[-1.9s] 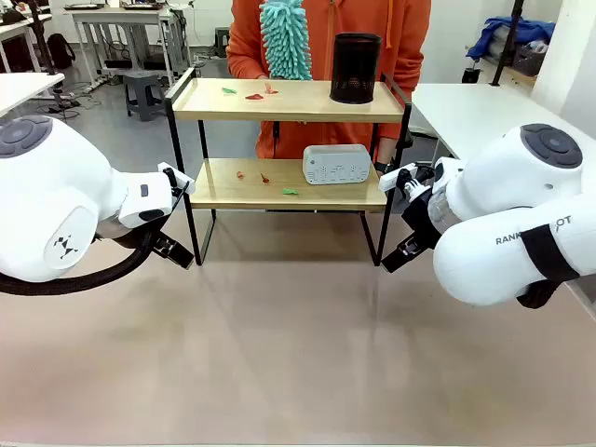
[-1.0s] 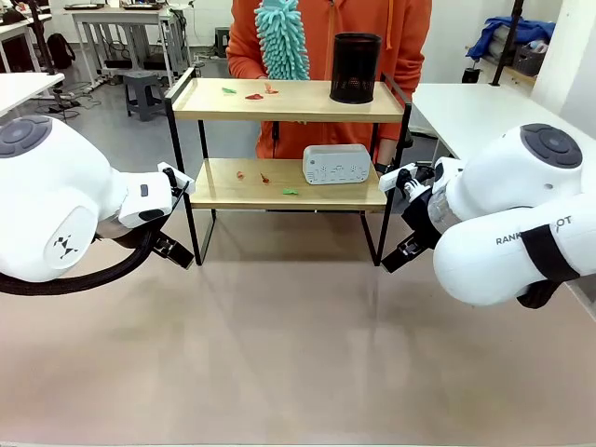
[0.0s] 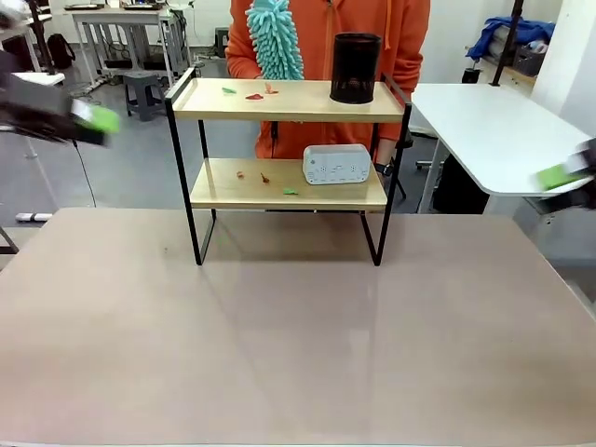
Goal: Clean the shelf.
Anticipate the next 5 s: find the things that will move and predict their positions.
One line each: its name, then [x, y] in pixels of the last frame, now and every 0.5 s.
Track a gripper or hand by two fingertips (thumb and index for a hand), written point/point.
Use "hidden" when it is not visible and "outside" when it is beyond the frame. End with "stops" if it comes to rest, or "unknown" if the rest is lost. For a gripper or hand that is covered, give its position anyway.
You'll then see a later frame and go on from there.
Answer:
turquoise microfiber duster: [275, 40] [243, 38] [210, 35] [121, 89] [118, 97] [116, 99] [116, 99] [113, 101] [113, 101] [115, 102] [117, 103]
hand on the left: [268, 83]/[283, 93] [250, 75]/[257, 88] [233, 67]/[231, 84] [177, 75]/[168, 93] [171, 78]/[165, 96] [170, 78]/[164, 97] [170, 79]/[164, 98] [170, 79]/[164, 98] [170, 79]/[164, 98] [170, 79]/[165, 98] [164, 74]/[174, 115]
robot's left gripper: [115, 129]/[109, 142] outside outside outside outside [35, 66]/[52, 120] [78, 79]/[89, 130] [84, 79]/[95, 131] [102, 107]/[104, 117] [103, 107]/[106, 123] [106, 113]/[107, 120]
robot's right gripper: [540, 210]/[535, 182] outside outside stops

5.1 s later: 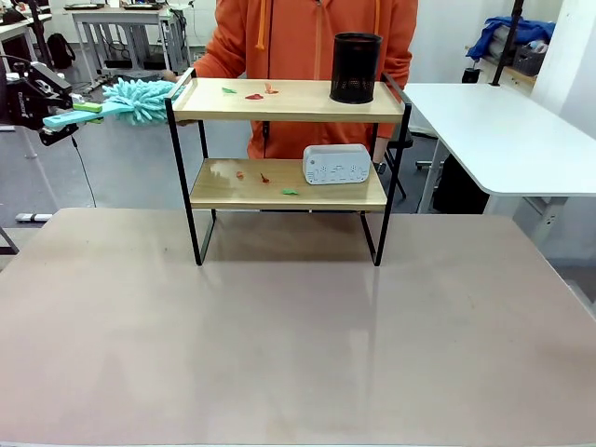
turquoise microfiber duster: [117, 103] [91, 115] [48, 138] [49, 141] [49, 139] [49, 139] [49, 100] [67, 41] [98, 38] [106, 39] [131, 60]
black mesh pen holder: [355, 68] [355, 68] [355, 68] [355, 68] [355, 68] [313, 6] [291, 11] [289, 12] [299, 10] [326, 7] [342, 7]
hand on the left: [162, 73]/[177, 121] [223, 173]/[218, 190] [221, 177]/[216, 194] [224, 173]/[220, 191] [230, 171]/[225, 189] [229, 170]/[224, 188] [221, 175]/[217, 192] [221, 177]/[216, 194] [229, 175]/[224, 192] [249, 170]/[243, 187] [260, 166]/[255, 184]
hand on the right: [367, 181]/[369, 197] [354, 179]/[356, 197] [346, 180]/[349, 197] [321, 142]/[332, 154] [326, 61]/[402, 37] [307, 2]/[308, 5] [285, 4]/[287, 8] [283, 4]/[289, 2] [293, 3]/[298, 1] [320, 3]/[322, 2] [335, 3]/[336, 2]
robot's left gripper: [106, 113]/[106, 119] [37, 141]/[38, 148] outside outside outside outside outside outside outside [50, 62]/[47, 67] [102, 90]/[97, 92]

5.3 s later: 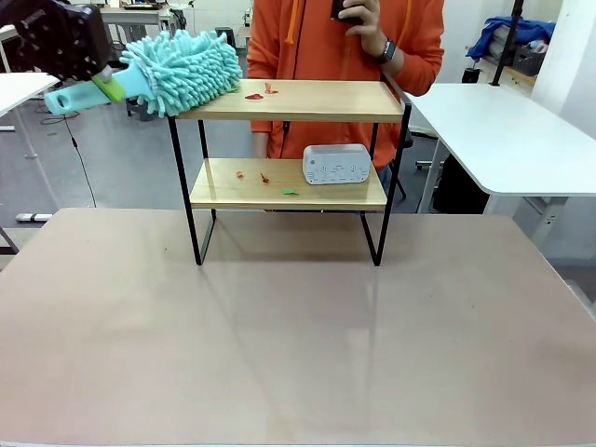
turquoise microfiber duster: [149, 76] [180, 86] [195, 100] [189, 107] [140, 27] [51, 20] [51, 99] [50, 108] [45, 99] stops
black mesh pen holder: [349, 7] [344, 7] [342, 7] [341, 7] [341, 7] [340, 7] [353, 40] [357, 57] [358, 66] stops
white power strip: [336, 165] [336, 165] [336, 165] [336, 165] [336, 165] [336, 165] [336, 165] [336, 165] [334, 151] [323, 84] [312, 16]
thin green paper scrap: [231, 90] hidden [352, 316] stops
red paper scrap: [254, 97] [278, 103] [289, 220] [285, 295] stops
orange paper scrap: [270, 89] [289, 96] [341, 239] [369, 330] stops
hand on the left: [266, 165]/[261, 183] [261, 165]/[256, 183] outside outside [261, 169]/[255, 186] [261, 169]/[255, 186] [262, 169]/[256, 186] [259, 169]/[254, 186] [254, 169]/[249, 187] [244, 170]/[239, 188] [234, 171]/[229, 189]
hand on the right: [342, 3]/[344, 3] [337, 3]/[338, 2] [334, 3]/[336, 3] [333, 3]/[335, 4] [333, 3]/[335, 4] [333, 3]/[337, 4] [359, 24]/[368, 31] [346, 54]/[358, 62] [326, 73]/[337, 81] [327, 46]/[321, 49] [329, 19]/[304, 18]
robot's left gripper: [122, 101]/[116, 102] [154, 110]/[149, 111] [104, 111]/[105, 116] [19, 91]/[25, 99] outside outside [10, 140]/[7, 146] outside outside stops

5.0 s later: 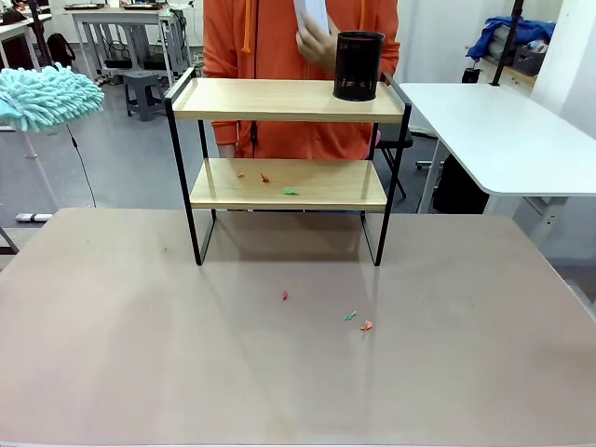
turquoise microfiber duster: [45, 99] [61, 83] [79, 28] [116, 196] [130, 196] [147, 184] [172, 173] [188, 167] [193, 177] [196, 193] [191, 215]
white power strip: [312, 16] [305, 14] [312, 11] [326, 7] [339, 7] stops
twisted red paper scrap: [264, 179] [264, 179] [264, 179] [264, 179] [264, 179] hidden hidden [264, 179] [264, 179] [269, 186] [294, 220]
wide green paper scrap: [291, 192] [291, 192] [291, 192] [291, 192] [291, 192] [291, 192] [291, 192] [291, 192] [291, 192] [294, 199] [309, 233]
hand on the left: [234, 171]/[229, 189] [231, 176]/[226, 193] [233, 175]/[228, 192] [241, 170]/[237, 188] [252, 170]/[246, 188] outside outside [257, 170]/[252, 187] stops
hand on the right: [329, 19]/[304, 18] [320, 17]/[293, 11] [328, 9]/[303, 4] [341, 2]/[316, 0] [354, 2]/[329, 0] stops
robot's left gripper: outside outside outside outside outside [77, 214]/[76, 218] [150, 206]/[148, 207] [170, 198]/[165, 200] [177, 204]/[172, 206] [183, 228]/[178, 229] [184, 249]/[180, 251]

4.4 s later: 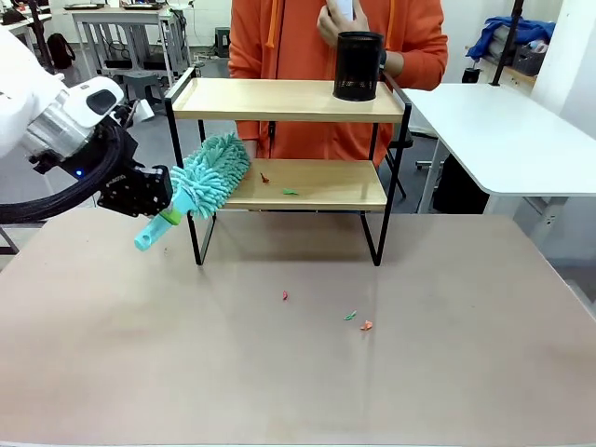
turquoise microfiber duster: [197, 188] [192, 210] [187, 233] [182, 255] [123, 161] [65, 67] [51, 69] [54, 84] [54, 85] [27, 42] [24, 10]
white power strip: [342, 7] [343, 7] [344, 7] [345, 7] [345, 7] [346, 7] [346, 7] [345, 7] [326, 37] [324, 111] [327, 162]
twisted red paper scrap: [264, 179] [289, 213] [314, 247] [339, 281] stops
wide green paper scrap: [291, 192] [306, 226] [322, 260] [337, 294] stops
hand on the right: [356, 1]/[330, 1] [357, 1]/[331, 1] [358, 1]/[332, 0] [359, 1]/[333, 0] [360, 1]/[335, 0] [361, 1]/[336, 0] [361, 1]/[335, 0] [360, 1]/[334, 1] [346, 39]/[325, 46] [334, 98]/[332, 111] [331, 136]/[344, 152]
robot's left gripper: [181, 223]/[176, 225] [185, 240]/[180, 242] [132, 282]/[131, 284] [91, 265]/[92, 268] outside outside outside [10, 118]/[11, 125] [8, 117]/[9, 124] [4, 74]/[6, 82] outside
robot's right gripper: outside outside outside outside outside outside outside outside outside outside [548, 77]/outside

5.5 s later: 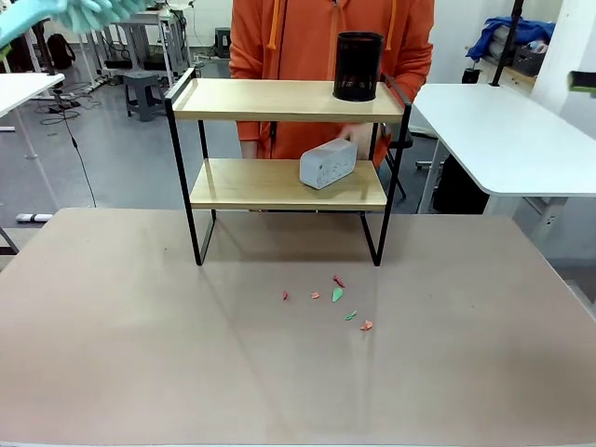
turquoise microfiber duster: [67, 13] [205, 101] [254, 176] [255, 188] [254, 182] [252, 185] [253, 189] [256, 191] [308, 164] [399, 109] [521, 23]
hand on the right: [340, 136]/[356, 152] [374, 185]/[376, 201] outside outside outside outside outside outside outside outside [376, 185]/[379, 201]
robot's left gripper: outside [44, 153]/[53, 162] [86, 200]/[95, 209] [92, 198]/[99, 207] [91, 191]/[98, 200] [91, 194]/[98, 203] [95, 198]/[102, 207] [82, 173]/[117, 220] [100, 108]/[135, 169] [9, 24]/[34, 85] [13, 42]/[16, 95]
robot's right gripper: [560, 81]/outside [450, 122]/[482, 55] [384, 181]/[404, 125] [396, 205]/[420, 151] [400, 215]/[423, 163] [398, 201]/[400, 195] [398, 203]/[403, 190] [400, 199]/[404, 190] [409, 191]/[413, 182] [500, 141]/[509, 129] outside

